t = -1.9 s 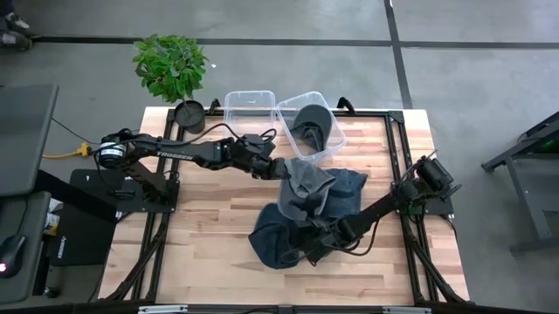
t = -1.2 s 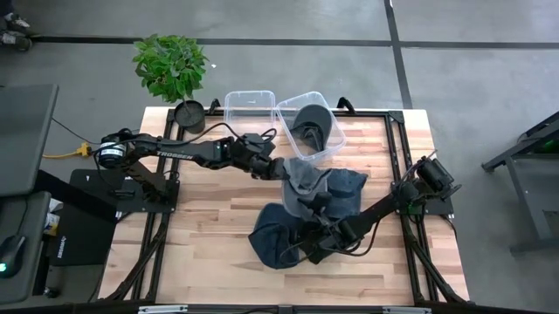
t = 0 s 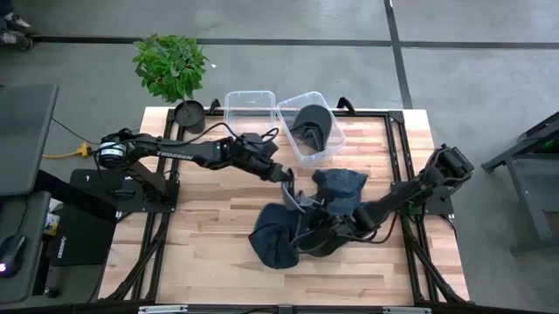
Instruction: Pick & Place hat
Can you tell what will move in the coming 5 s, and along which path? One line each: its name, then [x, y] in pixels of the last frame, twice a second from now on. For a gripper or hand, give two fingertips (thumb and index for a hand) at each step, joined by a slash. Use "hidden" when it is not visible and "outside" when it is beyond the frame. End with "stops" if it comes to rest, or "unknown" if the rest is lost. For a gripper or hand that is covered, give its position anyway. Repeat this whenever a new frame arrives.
light gray cap: [299, 197] [296, 200] [298, 194] [312, 168] [315, 125] [316, 87] [312, 69] [311, 58] [309, 56] [304, 61] [300, 71]
robot's left gripper: [292, 179]/[292, 179] [299, 169]/[300, 170] [306, 141]/[308, 146] [301, 119]/[305, 128] [298, 114]/[304, 127] [293, 110]/[300, 124] [291, 94]/[294, 104] [301, 92]/[303, 101] [300, 82]/[301, 91] [301, 82]/[301, 90] [297, 78]/[298, 87]
robot's right gripper: [296, 209]/[296, 209] [300, 213]/[300, 213] [306, 202]/[307, 202] [326, 172]/[326, 172] [329, 126]/[329, 126] [335, 88]/[335, 88] [324, 76]/[324, 76] [332, 56]/[332, 56] [332, 56]/[331, 56] [325, 65]/[324, 65] [316, 78]/[316, 78]

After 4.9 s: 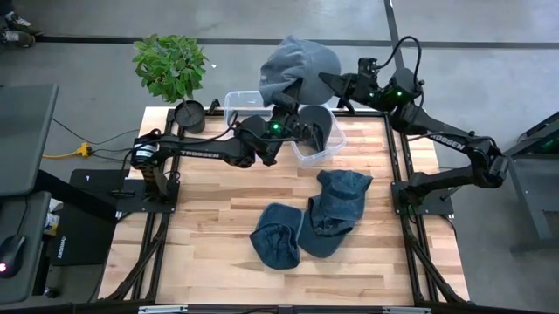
light gray cap: [300, 72] [300, 66] [300, 66] [303, 71] [302, 69] [300, 70] [299, 72] [298, 77] [299, 81] [301, 88] [301, 105]
robot's left gripper: [299, 80]/[300, 88] [294, 80]/[294, 81] [291, 80]/[291, 80] [292, 80]/[292, 80] [294, 82]/[294, 82] [303, 85]/[303, 85] stops
robot's right gripper: [316, 78]/[316, 78] [316, 79]/[316, 79] [315, 85]/[314, 84] [314, 88]/[313, 87] [315, 87]/[313, 85] [316, 83]/[316, 83] [312, 95]/[312, 95] [312, 97]/[312, 96] [313, 100]/[312, 99] [316, 100]/[315, 99] [318, 97]/[317, 96]

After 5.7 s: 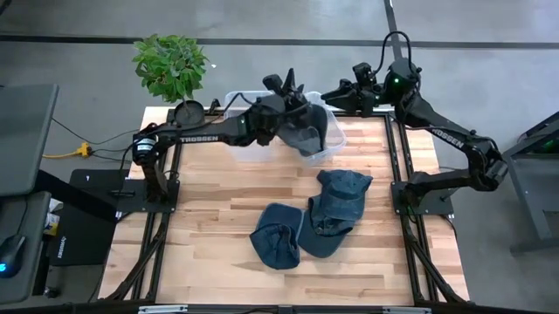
light gray cap: [301, 128] [301, 129] [301, 130] [300, 129] [300, 129] [299, 129] [296, 128] [293, 119] [295, 110] [299, 110] [307, 114]
human hand: outside outside outside outside outside outside [355, 296]/[350, 286] [358, 304]/[352, 294] [363, 311]/[359, 302] outside outside
robot's left gripper: [302, 83]/[302, 83] [294, 78]/[294, 78] [288, 97]/[288, 97] [284, 107]/[284, 107] [272, 118]/[272, 118] [270, 122]/[270, 122] [271, 125]/[271, 125] stops
robot's right gripper: [325, 102]/[320, 98] [323, 110]/[321, 102] [310, 116]/[312, 104] [304, 101]/[306, 89] [305, 111]/[303, 100] [302, 118]/[299, 107] [301, 113]/[300, 109] [305, 106]/[305, 105] [322, 91]/[322, 91] [328, 99]/[328, 99] [330, 111]/[330, 111]

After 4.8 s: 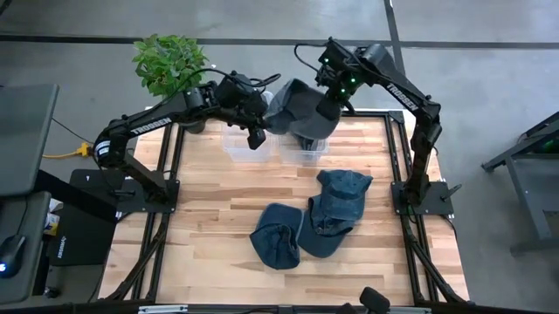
light gray cap: [301, 110] [314, 120] [308, 120] [304, 122] [303, 124] stops
robot's right gripper: [327, 104]/[327, 104] [335, 113]/[335, 113] [320, 103]/[323, 99] [325, 100]/[329, 96] [320, 122]/[323, 118] [312, 139]/[314, 133] [314, 132]/[321, 120] [313, 134]/[317, 127] [315, 120]/[315, 119] [325, 107]/[325, 107] [310, 109]/[310, 109]

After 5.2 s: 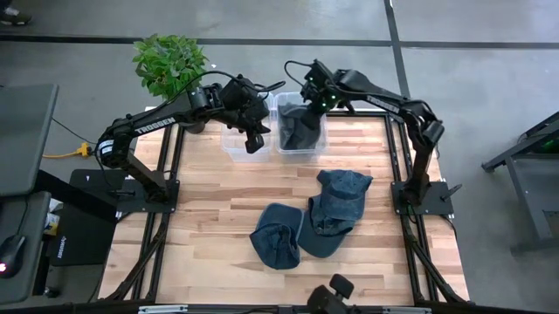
blue denim cap: [343, 194] [343, 194] [343, 194] [343, 194] [343, 194] [343, 194] [343, 194] [343, 194] [342, 193] [337, 191] [332, 192]
robot's left gripper: [269, 130]/[269, 130] [270, 130]/[270, 130] [270, 130]/[270, 130] [268, 131]/[268, 131] [276, 159]/[276, 159] [287, 170]/[287, 170] [301, 185]/[301, 185] [314, 205]/[314, 205] [318, 209]/[318, 209] [318, 212]/[318, 212] [318, 220]/[318, 220]
robot's right gripper: [308, 114]/[308, 114] [307, 115]/[308, 113] [305, 116]/[310, 108] [323, 115]/[328, 105] [357, 154]/[360, 142] [363, 201]/[364, 188] [363, 222]/[362, 209] [354, 225]/[354, 212] [353, 218]/[355, 206] [355, 213]/[356, 204] [355, 213]/[355, 213]

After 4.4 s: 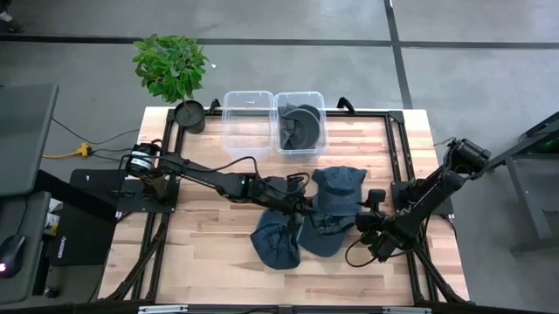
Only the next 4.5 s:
blue denim cap: [339, 190] [332, 193] [332, 190] [332, 188] [329, 166] [318, 156] [313, 167] [314, 170] [305, 162] [296, 154]
dark teal cap: [325, 225] [329, 231] [331, 235] [332, 239] stops
robot's left gripper: [317, 212]/[317, 212] [316, 219]/[316, 219] [318, 219]/[318, 219] [332, 202]/[332, 202] [309, 172]/[309, 173] [310, 162]/[312, 178] [312, 166]/[313, 176] [312, 173]/[312, 173] [305, 158]/[305, 160] [286, 148]/[289, 157]
robot's right gripper: [354, 214]/[356, 203] [355, 212]/[356, 211] [361, 208]/[361, 208] [367, 199]/[367, 199] [370, 173]/[370, 173] [357, 165]/[357, 165] [344, 171]/[344, 171] [345, 172]/[345, 172] [347, 167]/[347, 167] [339, 157]/[339, 157]

